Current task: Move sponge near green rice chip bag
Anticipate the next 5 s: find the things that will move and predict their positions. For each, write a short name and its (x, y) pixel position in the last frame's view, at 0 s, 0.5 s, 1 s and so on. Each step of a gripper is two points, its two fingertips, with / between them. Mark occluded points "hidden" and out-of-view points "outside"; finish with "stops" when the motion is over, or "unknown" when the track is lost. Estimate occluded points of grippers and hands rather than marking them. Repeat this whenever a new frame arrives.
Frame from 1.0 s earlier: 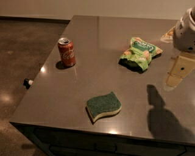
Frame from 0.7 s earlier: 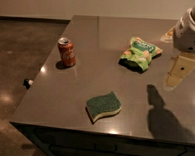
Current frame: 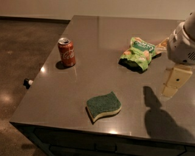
green and yellow sponge: (104, 106) (104, 106) (104, 106) (104, 106) (104, 106) (105, 106) (114, 96) (126, 84) (136, 76) (142, 74) (147, 71)
robot gripper: (164, 99)/(155, 49) (149, 116)/(139, 64) (131, 125)/(123, 74) (112, 130)/(107, 80) (101, 132)/(99, 83) (99, 120)/(99, 91) (106, 104)/(108, 85) (117, 90)/(121, 73) (127, 82)/(132, 66) (133, 78)/(139, 63) (139, 75)/(145, 61)

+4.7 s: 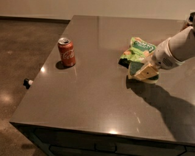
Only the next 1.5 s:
green and yellow sponge: (144, 73) (149, 71) (153, 72) (154, 74)
robot gripper: (135, 77)/(141, 62) (141, 74)/(148, 61) (144, 76)/(154, 58) (145, 80)/(158, 55)

